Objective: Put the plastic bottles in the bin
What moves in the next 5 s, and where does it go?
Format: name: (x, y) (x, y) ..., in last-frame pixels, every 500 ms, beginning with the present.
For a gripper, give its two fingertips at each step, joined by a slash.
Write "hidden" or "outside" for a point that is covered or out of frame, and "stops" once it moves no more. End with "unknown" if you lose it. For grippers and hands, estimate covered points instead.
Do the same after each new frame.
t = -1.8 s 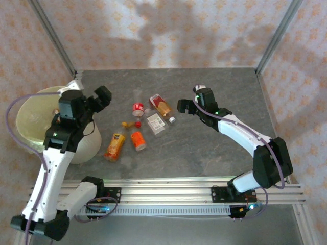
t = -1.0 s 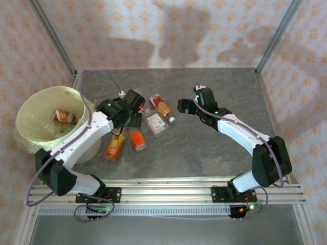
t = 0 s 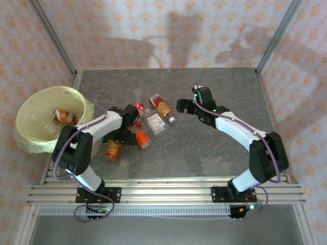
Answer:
yellow-label juice bottle: (116, 142) (124, 140) (125, 132) (98, 113) (71, 94) (55, 87) (56, 99) (63, 118) (68, 124) hidden hidden
robot's left gripper: (110, 142)/(128, 144) (118, 142)/(129, 143) (120, 134)/(128, 135) (121, 109)/(129, 108) (98, 87)/(106, 84) (37, 91)/(47, 85) (40, 110)/(50, 105) (45, 119)/(59, 113) (47, 119)/(68, 108) (85, 100)/(102, 90) (104, 97)/(120, 89)
robot's right gripper: (180, 104)/(197, 105) (180, 104)/(197, 105) (180, 103)/(197, 104) (181, 97)/(198, 97) (184, 98)/(201, 99) (183, 98)/(200, 99) (183, 98)/(200, 99) (183, 98)/(200, 99) (182, 100)/(198, 101) (171, 109)/(186, 108) (160, 109)/(173, 106)

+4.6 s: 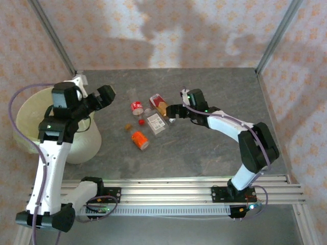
red and gold tea bottle: (162, 107) (165, 106) (167, 104) (167, 103) (163, 101) (159, 100) (153, 99) (144, 101) (108, 94) hidden (75, 114)
clear square bottle with white label: (155, 121) (156, 120) (157, 118) (158, 116) stops
Coca-Cola bottle: (136, 106) (133, 107) (130, 108) stops
robot's left gripper: (94, 99)/(111, 90) (105, 97)/(120, 88) (109, 98)/(125, 90) (117, 100)/(133, 92) (136, 98)/(152, 92) (148, 96)/(164, 90) (151, 92)/(160, 89) (134, 93)/(145, 89) (94, 86)/(109, 81) (34, 93)/(50, 84) (55, 101)/(73, 91)
robot's right gripper: (168, 111)/(183, 109) (159, 109)/(172, 106) (159, 110)/(172, 107) (172, 113)/(182, 111) (171, 103)/(180, 100) (159, 108)/(165, 103) (154, 110)/(161, 104) (161, 104)/(175, 99) (175, 102)/(193, 102) (177, 101)/(195, 102) (178, 101)/(196, 101)

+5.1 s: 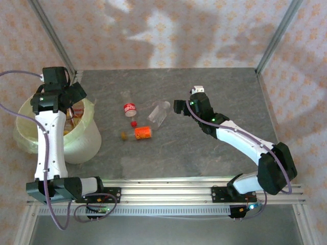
red and gold tea bottle: (75, 114) hidden hidden (76, 122) (76, 122) (76, 122) (76, 122) (76, 122) hidden hidden (76, 122)
clear square bottle with white label: (159, 114) (159, 114) (159, 114) (159, 114) (160, 114) (163, 113) (161, 107) (143, 92) (106, 87) (64, 84) hidden
robot's left gripper: (60, 101)/(77, 92) (64, 102)/(84, 90) (106, 90)/(124, 84) (150, 94)/(168, 100) (154, 107)/(170, 114) (156, 113)/(165, 118) (155, 106)/(163, 109) (141, 88)/(151, 89) (102, 75)/(113, 72) (55, 86)/(67, 80) (44, 115)/(58, 107)
robot's right gripper: (178, 101)/(196, 101) (179, 101)/(198, 101) (185, 99)/(202, 104) (193, 101)/(209, 108) (196, 102)/(212, 110) (196, 102)/(212, 110) (196, 102)/(212, 110) (196, 102)/(213, 110) (195, 104)/(212, 111) (192, 103)/(209, 110) (192, 103)/(208, 110)

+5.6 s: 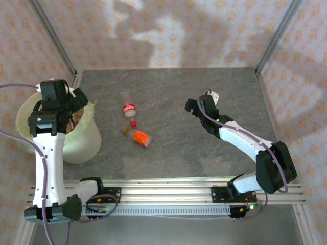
orange-label bottle: (137, 136) (137, 136) (137, 136) (137, 136) (137, 137) (119, 132) (75, 117) (30, 103) (20, 110) hidden hidden
robot's left gripper: (56, 109)/(77, 96) (89, 98)/(109, 88) (121, 116)/(138, 105) (130, 139)/(142, 125) (135, 144)/(143, 131) (138, 136)/(144, 128) (116, 93)/(129, 89) (38, 100)/(52, 93) (25, 130)/(38, 120) (24, 132)/(45, 116) (37, 120)/(57, 103)
robot's right gripper: (191, 102)/(207, 109) (184, 103)/(201, 106) (178, 107)/(194, 105) (173, 115)/(186, 106) (168, 129)/(177, 114) (168, 132)/(176, 117) (166, 127)/(175, 112) (165, 124)/(176, 111) (163, 121)/(173, 107) stops

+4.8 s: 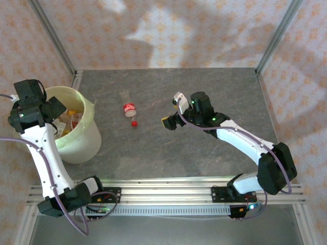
Coca-Cola bottle: (129, 108) (129, 108) (129, 108) (129, 108) (129, 108) (129, 108) (131, 107) (131, 106) (124, 93) (117, 79) hidden
robot's left gripper: (34, 125)/(54, 109) (47, 111)/(65, 93) (63, 105)/(77, 87) (107, 95)/(126, 85) (125, 107)/(142, 101) (120, 105)/(134, 99) (124, 105)/(135, 101) (126, 102)/(134, 100) (131, 88)/(140, 88) (108, 67)/(120, 66) (55, 67)/(70, 65)
robot's right gripper: (163, 119)/(174, 107) (163, 118)/(175, 107) (164, 117)/(177, 106) (172, 107)/(188, 103) (178, 105)/(196, 102) (180, 106)/(198, 102) (182, 106)/(200, 103) (182, 107)/(200, 104) (182, 107)/(200, 104) (180, 107)/(198, 104) (178, 109)/(195, 105)

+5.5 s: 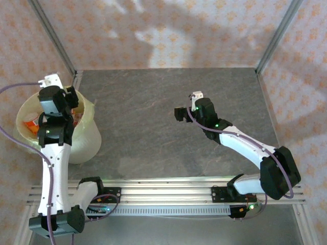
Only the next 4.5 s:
orange-label bottle: (35, 127) (35, 127) (34, 128) (32, 129) hidden (32, 130) (32, 130) (30, 130) (29, 131) (28, 132)
bin with yellow-green liner: (58, 125) (58, 125) (58, 125) (56, 128) (56, 128) (56, 128) (56, 128) (55, 128) stops
robot's left gripper: (49, 93)/(66, 88) (41, 88)/(60, 78) (56, 97)/(66, 90) (54, 103)/(66, 94) (62, 83)/(79, 70) (126, 82)/(144, 78) (108, 105)/(127, 103) (100, 110)/(118, 109) (98, 115)/(115, 113) (96, 115)/(114, 113)
robot's right gripper: (178, 109)/(195, 105) (178, 109)/(195, 106) (178, 108)/(195, 105) (178, 109)/(195, 106) (183, 104)/(201, 104) (219, 95)/(238, 102) (239, 114)/(255, 124) (223, 115)/(239, 121) (222, 113)/(239, 117) (222, 112)/(239, 117)

